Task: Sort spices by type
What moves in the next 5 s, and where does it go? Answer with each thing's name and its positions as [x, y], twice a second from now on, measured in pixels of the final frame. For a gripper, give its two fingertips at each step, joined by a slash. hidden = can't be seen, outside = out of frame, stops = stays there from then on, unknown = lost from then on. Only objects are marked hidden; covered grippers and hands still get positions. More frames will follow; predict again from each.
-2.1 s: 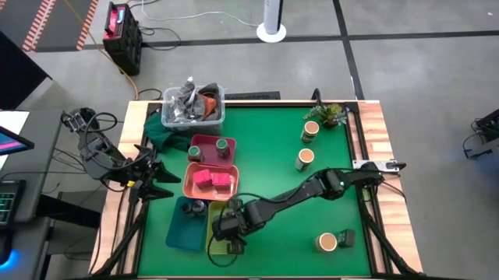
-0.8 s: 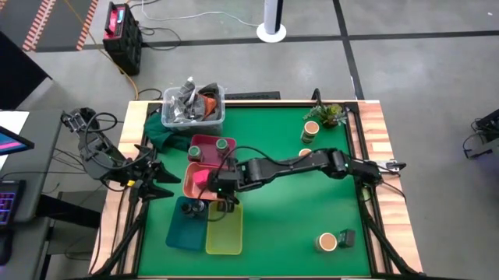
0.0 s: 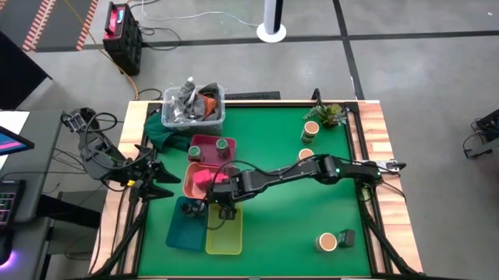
robot's right gripper: [221, 199]/[222, 190] [224, 199]/[229, 184] [257, 213]/[264, 195] [281, 253]/[292, 236] outside/[336, 269] [342, 268]/[359, 261] [348, 241]/[365, 236] [340, 238]/[356, 234] [342, 242]/[358, 238] [334, 241]/[350, 237] [335, 243]/[350, 239]

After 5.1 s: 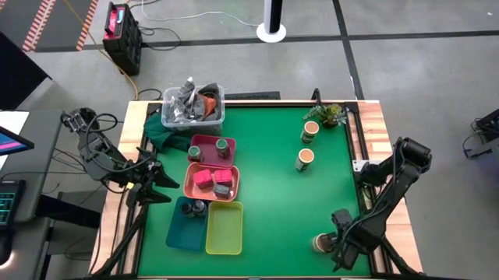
black spice tin: hidden hidden hidden hidden [249, 183] [224, 177] [205, 172] [205, 174] hidden hidden [202, 173]
robot's left gripper: [179, 187]/[171, 200] [178, 186]/[170, 199] [178, 184]/[170, 197] [180, 178]/[173, 190] [185, 173]/[184, 185] [189, 176]/[191, 189] [193, 161]/[194, 182] [210, 168]/[211, 187] [217, 170]/[218, 184] [217, 176]/[217, 184] [205, 171]/[206, 178]
robot's right gripper: [335, 242]/[351, 238] [339, 241]/[347, 238] [342, 225]/[350, 221] [306, 200]/[312, 193] [255, 183]/[258, 175] [230, 168]/[233, 160] [210, 172]/[212, 163] [214, 180]/[215, 171] [219, 186]/[220, 176] [218, 187]/[218, 175] [229, 183]/[231, 164]

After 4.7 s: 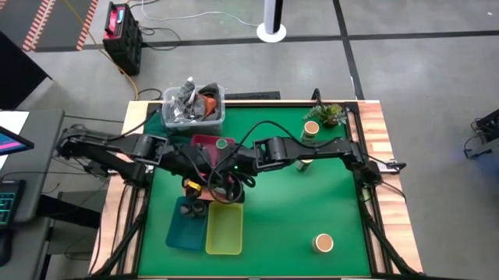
black spice tin: hidden [202, 173] [205, 180] [205, 183] [205, 186] stops
robot's left gripper: [215, 175]/[215, 182] [199, 172]/[201, 178] [203, 179]/[204, 185] [205, 182]/[207, 189] [206, 184]/[208, 191] [207, 183]/[209, 192] [205, 183]/[207, 192] [202, 179]/[204, 187] [202, 167]/[204, 176] stops
robot's right gripper: [220, 189]/[221, 173] [232, 172]/[236, 154] [232, 175]/[236, 156] [232, 175]/[236, 156] [231, 176]/[237, 158] [231, 177]/[236, 158] [237, 174]/[243, 157] [264, 194]/[270, 176] [288, 240]/[294, 221] [323, 247]/[329, 229] [335, 256]/[337, 230]

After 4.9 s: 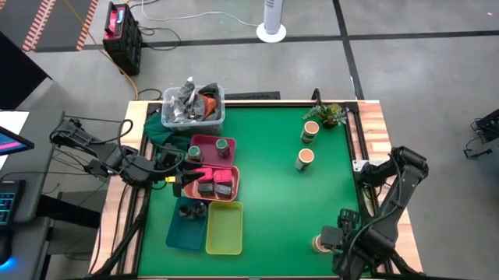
spice jar with orange lid: [322, 243] hidden hidden hidden hidden hidden hidden hidden [224, 231] stops
robot's left gripper: [202, 165]/[204, 173] [203, 172]/[204, 179] [201, 177]/[202, 184] [199, 177]/[200, 185] [199, 180]/[200, 187] [197, 183]/[198, 190] [191, 172]/[191, 179] [183, 169]/[184, 175] [182, 168]/[183, 175] stops
robot's right gripper: [335, 255]/[338, 230] [327, 256]/[328, 230] [317, 253]/[321, 228] [320, 255]/[323, 231] [321, 258]/[324, 234] [316, 255]/[318, 238] [271, 243]/[275, 225] [236, 239]/[238, 220] [228, 241]/[230, 223] [224, 242]/[225, 223] [226, 244]/[227, 226]

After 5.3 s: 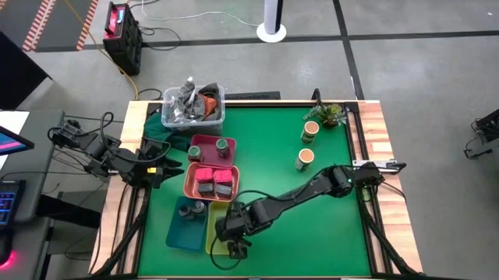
spice jar with orange lid: [304, 159] [304, 159] [304, 159] hidden hidden hidden [304, 159] [304, 159] [297, 161] [261, 194] [229, 211]
robot's right gripper: [227, 245]/[228, 226] [225, 249]/[227, 226] [256, 222]/[259, 200] [268, 191]/[273, 171] [297, 167]/[309, 153] [302, 164]/[314, 149] [298, 161]/[310, 147] [298, 168]/[309, 154] [295, 171]/[304, 160] [263, 199]/[269, 185] [232, 217]/[237, 201]

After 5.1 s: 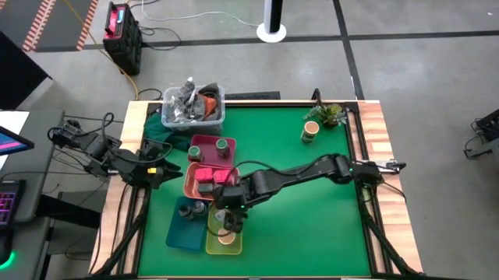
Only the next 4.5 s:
spice jar with orange lid: [223, 213] [216, 212] hidden hidden [235, 212] stops
robot's left gripper: [181, 169]/[183, 174] [181, 169]/[183, 174] [181, 170]/[183, 176] [181, 170]/[183, 176] [181, 170]/[183, 176] [181, 170]/[183, 176] [181, 172]/[182, 177] [181, 149]/[186, 155] [185, 151]/[189, 157] [185, 151]/[189, 157]
robot's right gripper: [228, 219]/[232, 203] [218, 219]/[223, 203] [238, 220]/[240, 203] [237, 221]/[239, 203] [239, 219]/[242, 200] [257, 191]/[260, 171] [282, 152]/[293, 139] [300, 132]/[315, 120] [301, 130]/[314, 119] [300, 140]/[313, 129]

